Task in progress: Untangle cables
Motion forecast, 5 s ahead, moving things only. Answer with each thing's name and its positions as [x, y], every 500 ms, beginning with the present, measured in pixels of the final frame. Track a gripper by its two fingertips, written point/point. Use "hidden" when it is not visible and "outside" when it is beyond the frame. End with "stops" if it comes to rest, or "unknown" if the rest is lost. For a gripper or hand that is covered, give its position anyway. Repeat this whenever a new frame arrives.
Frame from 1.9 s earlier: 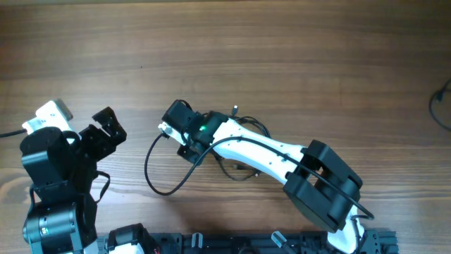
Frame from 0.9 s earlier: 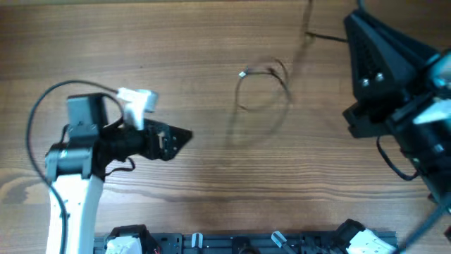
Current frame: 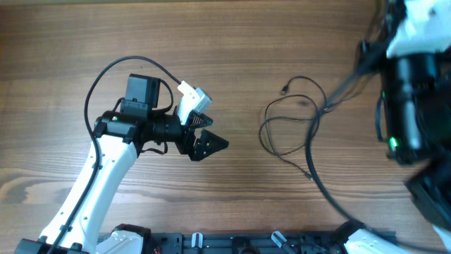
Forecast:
black cable with silver plug: [349, 81] [424, 59] [435, 88] [441, 100] stops
thin black USB cable: [292, 124] [292, 124] [292, 124] [292, 124] [292, 124] [292, 124] [292, 124] [292, 124] [292, 124] [296, 122] [293, 86]
robot's left gripper: [214, 123]/[228, 144] [191, 128]/[216, 139] [188, 137]/[213, 146] [188, 138]/[213, 147] [187, 139]/[213, 148] [156, 119]/[189, 115] [152, 124]/[185, 119] stops
robot's right gripper: outside outside outside outside [425, 59]/[429, 89] [303, 98]/[334, 102] [272, 138]/[304, 135] [247, 144]/[277, 137] [258, 132]/[270, 134] [273, 139]/[274, 139] [328, 30]/[328, 30]

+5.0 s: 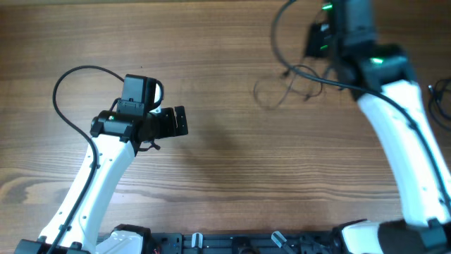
thin black USB cable: [293, 86] hidden hidden hidden [441, 128] [441, 128] hidden [441, 128] stops
robot's left gripper: [151, 126]/[185, 121] [151, 128]/[185, 122] [152, 128]/[186, 123] [152, 134]/[186, 129] [153, 135]/[186, 130] [147, 134]/[182, 127] [126, 158]/[165, 155] [123, 163]/[162, 162] stops
robot's right gripper: [328, 30]/[328, 30] outside outside outside [448, 50]/outside [322, 61]/[349, 67] [311, 97]/[350, 83] [380, 235]/[442, 208] outside/[433, 233] outside outside

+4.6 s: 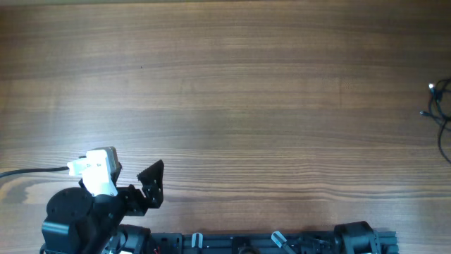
robot's left gripper: [123, 163]/[162, 162] [122, 164]/[161, 163] [120, 165]/[160, 162] [120, 165]/[159, 162] [120, 166]/[159, 164] [118, 169]/[158, 166] [118, 168]/[158, 165] [113, 145]/[154, 144] [96, 147]/[138, 155] [114, 126]/[156, 138] [140, 116]/[177, 135]
robot's right gripper: outside outside [373, 176]/outside [317, 136]/[365, 119] [304, 138]/[343, 123] [303, 141]/[340, 126] [302, 141]/[340, 127] [311, 137]/[350, 126] stops

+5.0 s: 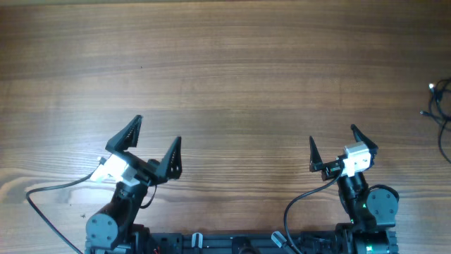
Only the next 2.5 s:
robot's left gripper: [140, 116]/[177, 135] [127, 130]/[162, 132] [126, 135]/[161, 135] stops

